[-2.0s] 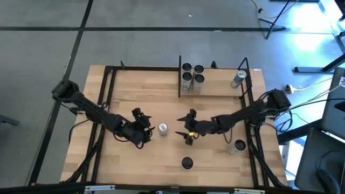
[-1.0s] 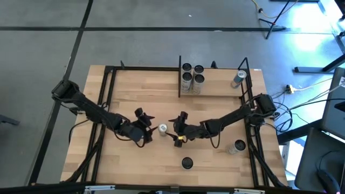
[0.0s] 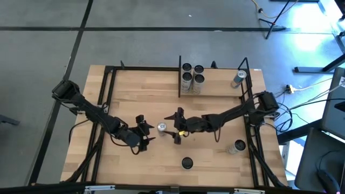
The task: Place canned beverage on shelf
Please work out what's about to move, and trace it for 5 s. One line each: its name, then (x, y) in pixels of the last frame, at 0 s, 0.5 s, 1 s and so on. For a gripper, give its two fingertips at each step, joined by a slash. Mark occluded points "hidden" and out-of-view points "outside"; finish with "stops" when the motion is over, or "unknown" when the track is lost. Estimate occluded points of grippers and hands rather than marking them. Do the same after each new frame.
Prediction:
teal can with silver top: (162, 129) (162, 129) (162, 128) (173, 123) (198, 110) (222, 97) (235, 88) stops
robot's right gripper: (163, 131)/(164, 119) (161, 131)/(162, 120) (159, 132)/(160, 122) (162, 130)/(163, 122) (191, 116)/(193, 108) (220, 96)/(225, 90) (233, 83)/(239, 79) (233, 80)/(239, 78) stops

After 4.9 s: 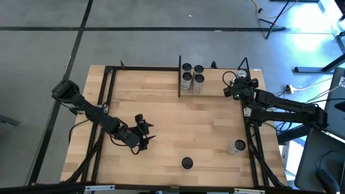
white can with black top: (236, 147) (236, 147) (236, 147) (236, 147) (236, 147) (235, 145) (232, 142) (229, 143) (226, 146) (224, 147) (221, 148)
robot's left gripper: (154, 126)/(155, 136) (154, 126)/(155, 136) (155, 127)/(156, 136) (162, 134)/(162, 144) (171, 138)/(170, 148) (184, 141)/(184, 151) (184, 145)/(184, 155) stops
robot's right gripper: (231, 81)/(240, 78) (231, 80)/(241, 77) (225, 81)/(234, 76) (202, 125)/(203, 114) (197, 156)/(195, 144) (196, 166)/(193, 155) (191, 170)/(190, 158) (197, 164)/(196, 153) (226, 148)/(225, 138) (225, 151)/(223, 140) (222, 153)/(220, 142)

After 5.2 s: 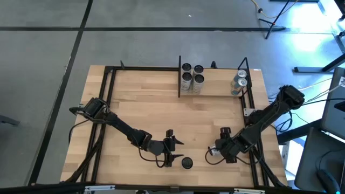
white can with black top: (220, 149) (212, 145) (203, 140) (201, 137) (199, 135) (198, 133) (198, 131) (195, 132) stops
robot's left gripper: (184, 145)/(183, 155) (184, 145)/(183, 155) (184, 145)/(183, 155) (184, 145)/(184, 155) (184, 143)/(184, 153) (187, 133)/(188, 141) (191, 133)/(191, 135) (189, 136)/(189, 138) stops
robot's right gripper: (221, 153)/(220, 142) (216, 152)/(215, 144) (205, 144)/(205, 136) (202, 137)/(203, 129) (199, 135)/(200, 128) (198, 137)/(199, 130) (196, 136)/(196, 129) (195, 135)/(196, 128) (195, 140)/(196, 128) (199, 139)/(199, 126) (201, 133)/(203, 119)

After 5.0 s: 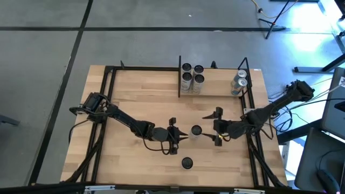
white can with black top: (195, 133) (195, 132) (195, 132) (211, 113) (221, 94) (226, 79) stops
robot's right gripper: (201, 133)/(203, 119) (194, 137)/(195, 123) (193, 136)/(194, 125) (203, 124)/(204, 116) (222, 91)/(228, 85) (223, 77)/(230, 72) (223, 75)/(229, 71) (222, 74)/(229, 71) (221, 75)/(231, 69) (223, 76)/(232, 69) (208, 107)/(210, 96)

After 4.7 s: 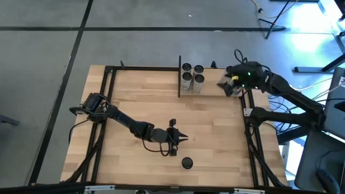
robot's left gripper: (188, 137)/(188, 139) (184, 146)/(184, 148) (185, 146)/(185, 148) (180, 153)/(180, 156) (180, 152)/(180, 156) (180, 156)/(180, 160) stops
robot's right gripper: (218, 83)/(225, 75) (206, 125)/(205, 112) (205, 152)/(203, 139) (199, 162)/(197, 148) (191, 172)/(188, 158) (189, 165)/(188, 151) (191, 157)/(193, 143) (194, 164)/(193, 149) (186, 166)/(184, 151) (185, 161)/(183, 152) (189, 166)/(186, 150)

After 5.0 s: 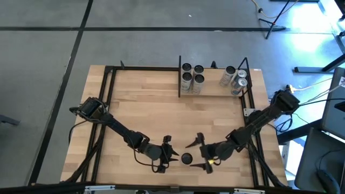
white can with black top: (187, 158) (187, 159) (187, 160) (203, 136) (219, 112) (227, 95) (228, 87) stops
robot's right gripper: (189, 166)/(186, 150) (186, 168)/(183, 152) (185, 166)/(183, 156) (193, 154)/(192, 145) (215, 118)/(218, 110) (228, 90)/(233, 83) (224, 83)/(229, 77) stops

